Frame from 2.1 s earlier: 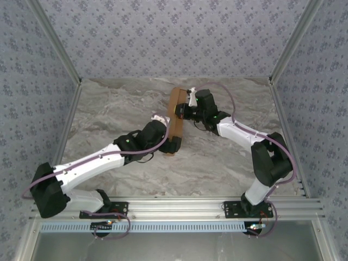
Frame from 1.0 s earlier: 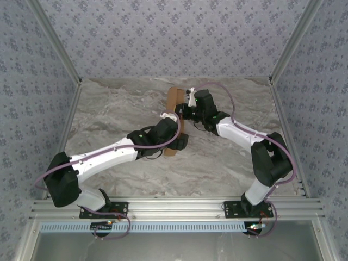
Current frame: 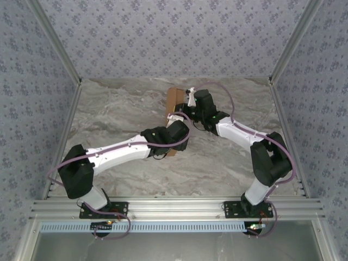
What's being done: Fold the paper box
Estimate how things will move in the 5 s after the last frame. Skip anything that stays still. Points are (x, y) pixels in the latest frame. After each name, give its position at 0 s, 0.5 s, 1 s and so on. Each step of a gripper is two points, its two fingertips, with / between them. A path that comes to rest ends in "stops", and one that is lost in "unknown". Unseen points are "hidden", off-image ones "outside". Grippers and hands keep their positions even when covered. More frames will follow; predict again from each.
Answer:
brown cardboard box: (175, 121) (173, 121) (172, 119) (173, 119) (175, 121) (177, 124) (178, 127) stops
robot's left gripper: (165, 133)/(182, 138) (165, 134)/(176, 137) (157, 132)/(166, 136) (156, 129)/(163, 134) (153, 124)/(156, 131) (150, 127)/(152, 135) stops
robot's right gripper: (174, 110)/(175, 110) (175, 109)/(177, 109) (188, 106)/(195, 106) (207, 104)/(216, 102) (210, 102)/(217, 96) (209, 106)/(214, 99) (205, 109)/(206, 105) (205, 105)/(205, 105) (205, 106)/(205, 106) (205, 109)/(205, 108) (205, 109)/(206, 109)

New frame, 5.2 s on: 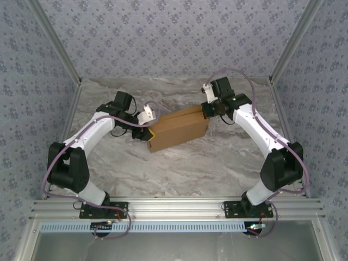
robot's left gripper: (153, 128)/(154, 135) (152, 126)/(155, 134) (149, 116)/(155, 127) (136, 114)/(145, 120) (139, 123)/(142, 125) (138, 123)/(142, 125) (138, 122)/(140, 122) (139, 120)/(139, 120) (141, 118)/(141, 118) stops

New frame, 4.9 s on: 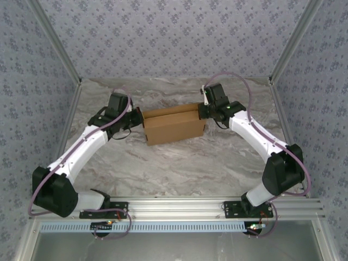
brown cardboard box: (174, 124) (174, 124) (174, 124) (174, 124) (175, 125) (176, 127) (176, 128) (175, 129) stops
robot's left gripper: (142, 117)/(142, 117) (142, 117)/(142, 117) (142, 117)/(142, 117) (142, 118)/(142, 118) (142, 120)/(142, 120) (145, 122)/(145, 122) (141, 125)/(147, 125) (141, 125)/(153, 124) (135, 119)/(146, 113) (142, 125)/(150, 120) (143, 125)/(150, 121)
robot's right gripper: (203, 109)/(203, 109) (203, 109)/(203, 109) (203, 109)/(203, 109) (203, 108)/(203, 108) (204, 110)/(204, 110) (205, 112)/(205, 112) (206, 112)/(206, 112) (204, 113)/(204, 113) (204, 113)/(204, 113) (203, 114)/(203, 113) (202, 116)/(207, 115)

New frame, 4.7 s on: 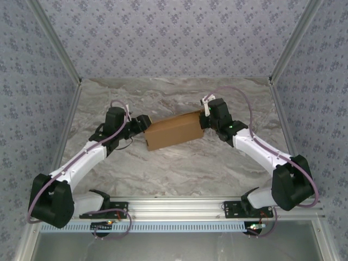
robot's left gripper: (142, 125)/(150, 121) (143, 125)/(150, 121) (144, 126)/(152, 122) (145, 126)/(153, 122) (145, 126)/(153, 122) (146, 129)/(154, 125) (144, 131)/(154, 126) (142, 134)/(153, 129) (146, 135)/(150, 132) (146, 126)/(150, 124) (139, 131)/(148, 125)
robot's right gripper: (203, 114)/(204, 114) (201, 117)/(207, 115) (200, 121)/(209, 118) (201, 108)/(212, 105) (203, 114)/(212, 113) (205, 118)/(212, 118) (204, 118)/(210, 118) stops

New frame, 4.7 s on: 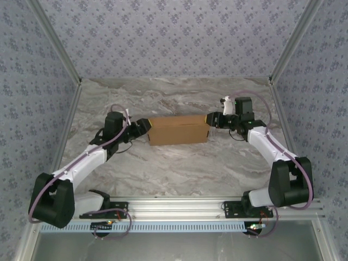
brown cardboard box: (178, 130) (178, 130) (178, 130) (177, 131) (177, 129) (178, 120) (179, 112) (180, 117) (180, 121) (180, 126) (180, 126)
robot's left gripper: (143, 128)/(150, 124) (141, 130)/(147, 126) (144, 128)/(147, 126) (142, 129)/(149, 124) (145, 128)/(152, 124) (148, 115)/(155, 111) (149, 110)/(157, 106) (149, 116)/(158, 113) (151, 142)/(162, 140) (150, 140)/(163, 138) (149, 125)/(161, 121)
robot's right gripper: (205, 119)/(210, 120) (205, 120)/(210, 120) (205, 118)/(209, 119) (203, 117)/(209, 119) (202, 118)/(207, 119) (202, 104)/(207, 105) (203, 103)/(208, 103) (203, 112)/(209, 111) (202, 136)/(209, 135) (201, 134)/(211, 133) (203, 122)/(212, 124)

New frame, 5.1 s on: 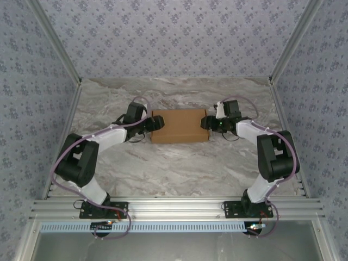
brown cardboard box: (180, 126) (173, 119) (166, 112) (164, 109) stops
robot's left gripper: (150, 126)/(162, 122) (147, 122)/(158, 117) (137, 111)/(148, 106) (129, 105)/(142, 101) (100, 118)/(120, 114) (90, 133)/(109, 127) (92, 130)/(111, 125) (99, 126)/(117, 124) stops
robot's right gripper: (201, 124)/(210, 126) (196, 119)/(203, 121) (184, 104)/(192, 106) (197, 95)/(208, 96) (227, 117)/(248, 115) (239, 129)/(260, 131) (239, 128)/(259, 131) (234, 128)/(253, 129) (233, 124)/(252, 126) stops

